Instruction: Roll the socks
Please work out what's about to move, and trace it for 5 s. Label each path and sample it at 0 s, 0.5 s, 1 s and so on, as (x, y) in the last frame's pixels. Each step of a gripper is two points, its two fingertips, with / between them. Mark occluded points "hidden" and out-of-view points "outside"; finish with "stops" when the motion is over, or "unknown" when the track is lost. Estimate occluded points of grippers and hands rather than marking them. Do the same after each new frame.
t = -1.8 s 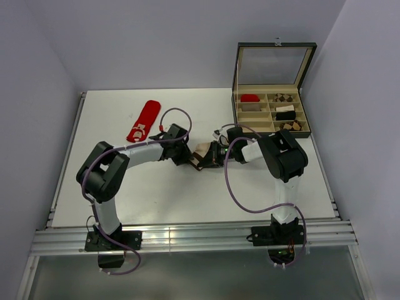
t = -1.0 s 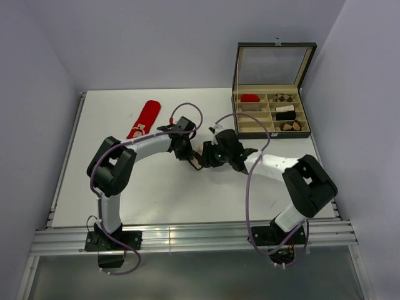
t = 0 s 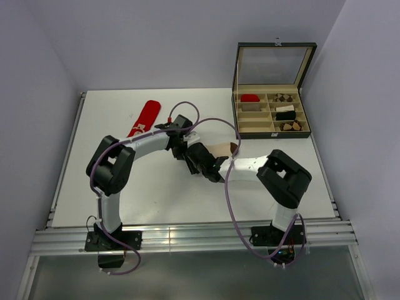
robot's left gripper: (187, 159)/(190, 158) (189, 160)/(191, 159) (189, 160)/(192, 159) (189, 160)/(192, 159) (178, 161)/(190, 156) (176, 160)/(187, 153) (181, 163)/(191, 157) (184, 159)/(195, 153) (186, 160)/(193, 156) (188, 159)/(188, 159) (184, 160)/(184, 160)
robot's right gripper: (190, 164)/(197, 161) (193, 171)/(199, 167) (191, 168)/(197, 164) (193, 167)/(194, 166) (196, 164)/(196, 164) (195, 164)/(195, 164) (200, 164)/(200, 164) (200, 164)/(200, 164) (199, 164)/(199, 164) (197, 163)/(200, 164) (190, 163)/(198, 160)

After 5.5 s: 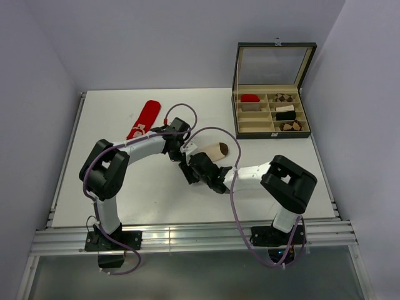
robot's left gripper: (184, 160)/(185, 160) (184, 159)/(185, 159) (174, 162)/(187, 156) (167, 160)/(181, 150) (175, 162)/(188, 153) (178, 164)/(189, 156) (184, 161)/(188, 158) (186, 159)/(190, 157) stops
robot's right gripper: (185, 172)/(193, 166) (190, 167)/(190, 167) (191, 166)/(191, 166) (193, 165)/(193, 165) (194, 165)/(194, 165) (194, 165)/(194, 165) (195, 165)/(195, 165) (197, 162)/(201, 162) (191, 160)/(200, 156) (188, 169)/(195, 163) (192, 164)/(192, 164)

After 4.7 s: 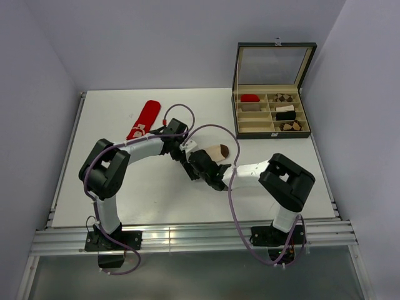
robot's left gripper: (187, 159)/(190, 158) (186, 159)/(190, 157) (177, 163)/(190, 154) (183, 157)/(195, 149) (187, 162)/(199, 154) (193, 158)/(196, 156) (188, 160)/(190, 159) (188, 159)/(190, 159) stops
robot's right gripper: (188, 168)/(195, 163) (193, 164)/(193, 164) (198, 163)/(198, 163) (202, 163)/(202, 163) (203, 163)/(203, 163) (203, 163)/(203, 163) (198, 163)/(203, 165) (197, 163)/(206, 160) (189, 167)/(198, 161) (189, 167)/(197, 162) (194, 164)/(194, 164)

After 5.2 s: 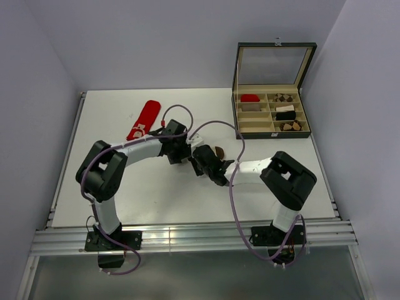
robot's left gripper: (181, 161)/(193, 156) (181, 152)/(192, 143) (187, 156)/(198, 149) (190, 159)/(201, 152) (192, 157)/(200, 153) (194, 156)/(196, 155) (189, 158)/(191, 158) stops
robot's right gripper: (195, 164)/(195, 164) (201, 162)/(201, 162) (204, 164)/(204, 164) (205, 163)/(205, 163) (205, 163)/(205, 163) (204, 164)/(204, 164) (203, 162)/(207, 163) (203, 155)/(206, 156) (204, 155)/(207, 156) (199, 159)/(206, 156) (195, 169)/(202, 164)

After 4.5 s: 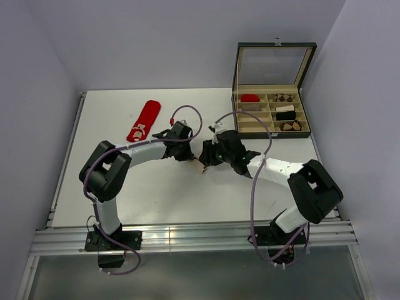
robot's left gripper: (190, 159)/(193, 158) (190, 159)/(193, 158) (187, 160)/(196, 157) (184, 156)/(197, 150) (189, 159)/(201, 153) (194, 158)/(200, 156) (196, 159)/(201, 157) (196, 158)/(201, 157) (196, 158)/(200, 157) (186, 156)/(201, 151) (185, 156)/(199, 150)
robot's right gripper: (200, 158)/(207, 156) (195, 169)/(202, 164) (200, 167)/(200, 167) (203, 164)/(203, 164) (205, 165)/(205, 165) (206, 164)/(206, 164) (208, 161)/(215, 161) (200, 164)/(208, 159) (201, 167)/(205, 164) (203, 163)/(203, 163) (202, 165)/(202, 165)

